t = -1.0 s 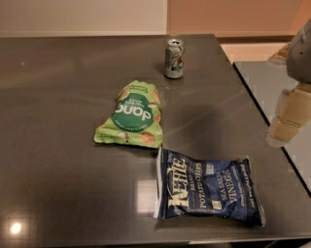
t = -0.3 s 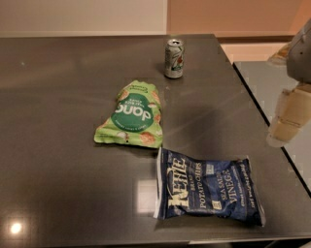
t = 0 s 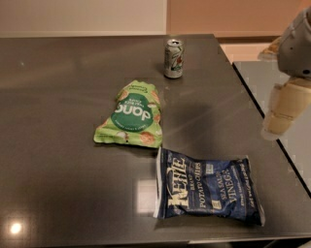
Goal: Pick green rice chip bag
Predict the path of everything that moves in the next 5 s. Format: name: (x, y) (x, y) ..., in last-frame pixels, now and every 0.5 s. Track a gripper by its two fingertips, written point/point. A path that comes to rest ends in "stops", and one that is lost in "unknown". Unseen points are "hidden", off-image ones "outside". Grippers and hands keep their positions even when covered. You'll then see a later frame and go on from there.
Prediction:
green rice chip bag: (133, 116) (133, 116) (133, 116) (133, 116) (133, 116) (133, 116) (133, 116) (133, 116) (133, 117) (136, 105) (133, 85)
robot gripper: (259, 57)/(268, 138) (221, 43)/(245, 115) (170, 38)/(210, 105) (135, 48)/(189, 106) (121, 61)/(180, 105) (115, 72)/(174, 105) (113, 82)/(170, 109) (116, 96)/(160, 115) (121, 102)/(153, 115) (125, 90)/(151, 102) (126, 68)/(151, 82)

